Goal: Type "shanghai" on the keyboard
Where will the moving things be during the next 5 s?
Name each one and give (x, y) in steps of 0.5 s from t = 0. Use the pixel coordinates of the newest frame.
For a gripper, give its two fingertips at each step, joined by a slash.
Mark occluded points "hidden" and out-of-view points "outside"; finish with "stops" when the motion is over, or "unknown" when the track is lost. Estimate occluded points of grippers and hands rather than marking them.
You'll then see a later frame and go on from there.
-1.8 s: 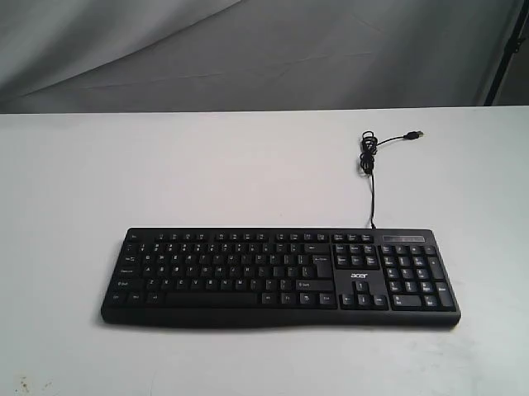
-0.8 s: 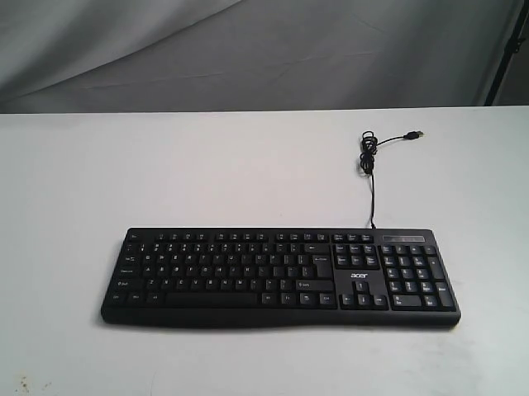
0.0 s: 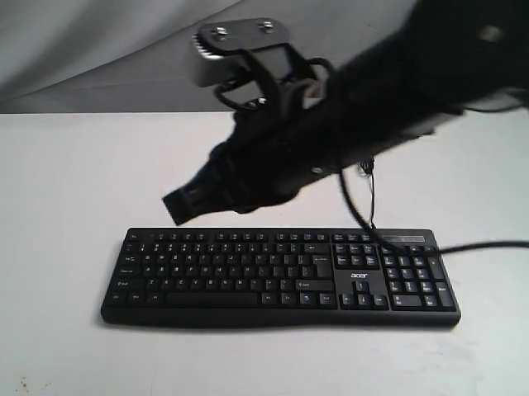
robot's right gripper: (202, 200)/(202, 200) (136, 241)/(136, 241) (143, 258)/(143, 258) (149, 261)/(149, 261) (151, 264)/(151, 264) (155, 270)/(155, 270) (156, 272)/(156, 272) (168, 240)/(168, 240) (219, 268)/(219, 268) (210, 257)/(210, 257) (213, 266)/(213, 266)

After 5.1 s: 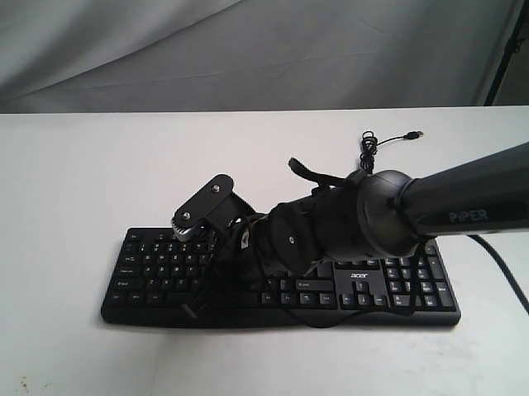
robot's right gripper: (214, 268)/(214, 268) (214, 268)/(214, 268) (212, 263)/(212, 263) (124, 255)/(124, 255) (126, 262)/(126, 262) (134, 264)/(134, 264) (139, 271)/(139, 271) (140, 272)/(140, 272) (180, 240)/(180, 240) (216, 278)/(216, 278) (215, 277)/(215, 277)

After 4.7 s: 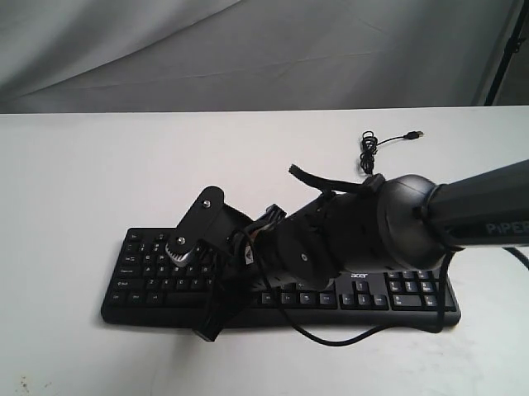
robot's right gripper: (216, 278)/(216, 278) (217, 275)/(217, 275) (219, 274)/(219, 274) (220, 278)/(220, 278) (198, 255)/(198, 255) (201, 267)/(201, 267) (201, 249)/(201, 249) (209, 254)/(209, 254) (211, 258)/(211, 258) (214, 266)/(214, 266) (165, 231)/(165, 231)

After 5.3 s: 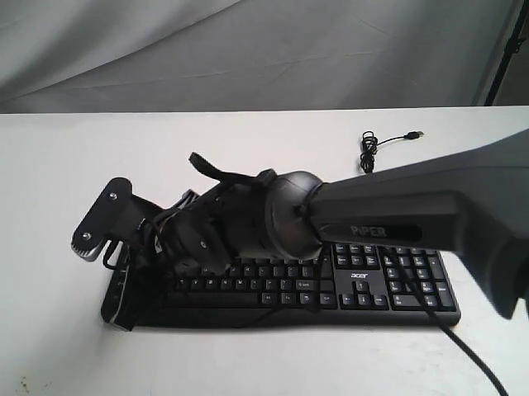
robot's right gripper: (137, 265)/(137, 265) (138, 272)/(138, 272) (144, 264)/(144, 264) (144, 265)/(144, 265) (145, 266)/(145, 266) (146, 267)/(146, 267) (146, 255)/(146, 255) (229, 236)/(229, 236) (243, 242)/(243, 242) (242, 246)/(242, 246) (243, 257)/(243, 257)

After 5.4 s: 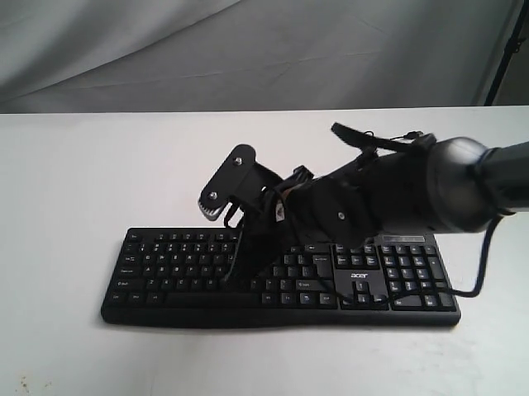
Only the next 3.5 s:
robot's right gripper: (240, 235)/(240, 235) (300, 228)/(300, 228) (384, 200)/(384, 200) outside outside outside stops

